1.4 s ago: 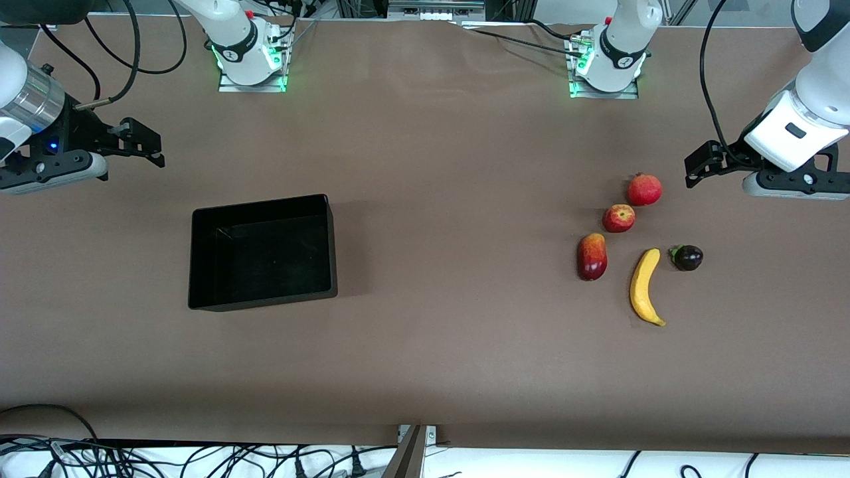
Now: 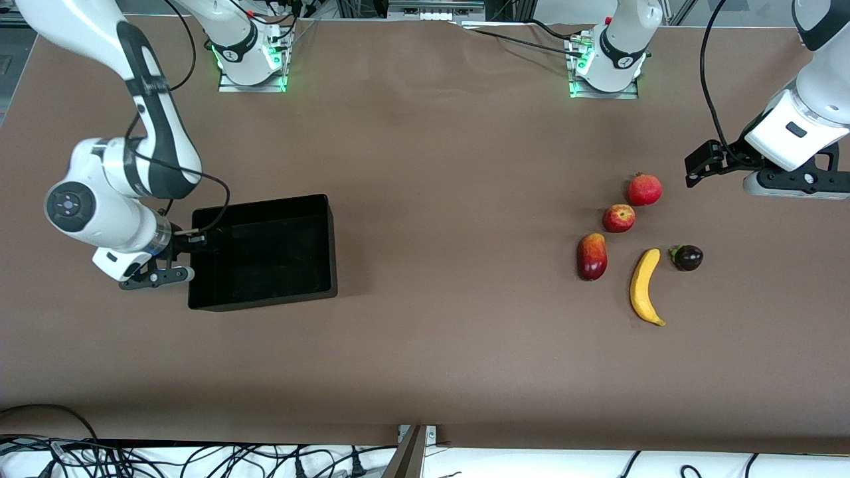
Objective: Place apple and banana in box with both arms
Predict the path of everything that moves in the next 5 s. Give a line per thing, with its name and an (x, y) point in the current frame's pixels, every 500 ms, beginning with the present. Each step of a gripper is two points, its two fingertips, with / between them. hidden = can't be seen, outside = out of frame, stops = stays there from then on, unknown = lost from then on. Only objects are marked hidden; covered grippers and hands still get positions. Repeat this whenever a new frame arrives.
black box: (263, 252) (269, 256) (275, 260) (321, 261) (423, 247) (483, 245) (490, 246) stops
robot's left gripper: (689, 184)/(742, 187) (689, 184)/(742, 187) (688, 182)/(741, 185) (689, 182)/(742, 184) (684, 180)/(736, 182) (644, 211)/(687, 213) (614, 225)/(650, 229) (599, 214)/(632, 219) (608, 221)/(632, 225) (561, 215)/(589, 218) (504, 217)/(528, 218)
robot's right gripper: (175, 257)/(214, 250) (185, 255)/(215, 252) (202, 254)/(203, 254) (253, 263)/(254, 263) (370, 238)/(371, 238) (416, 236)/(418, 236) (422, 238)/(423, 238) (409, 242)/(432, 241) (302, 249)/(346, 248) (210, 195)/(259, 190) (161, 157)/(210, 151)

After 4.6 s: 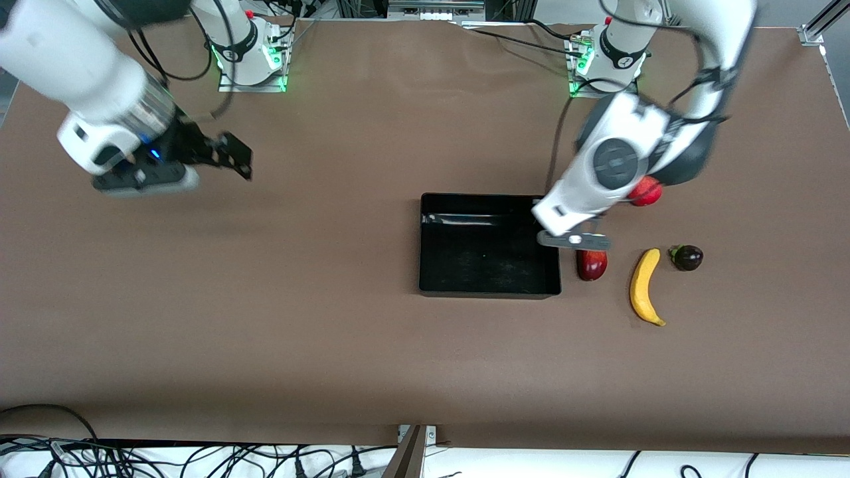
yellow banana: (644, 287) (644, 287) (644, 287) (644, 287) (644, 287) (643, 285) (642, 282) (592, 266) (494, 247) (477, 251) (475, 254)
robot's left gripper: (543, 215)/(570, 217) (504, 218)/(528, 219) (504, 222)/(540, 223) (606, 254)/(647, 257) (627, 280)/(663, 288) (623, 279)/(651, 286) (633, 283)/(646, 286) (582, 260)/(597, 265) (472, 242)/(485, 244) (461, 247)/(477, 250) (519, 252)/(562, 254)
robot's right gripper: (198, 181)/(247, 176) (149, 158)/(199, 152) (114, 160)/(165, 154) (101, 159)/(155, 153) (97, 162)/(151, 158) (97, 166)/(151, 161) (99, 174)/(153, 170) stops

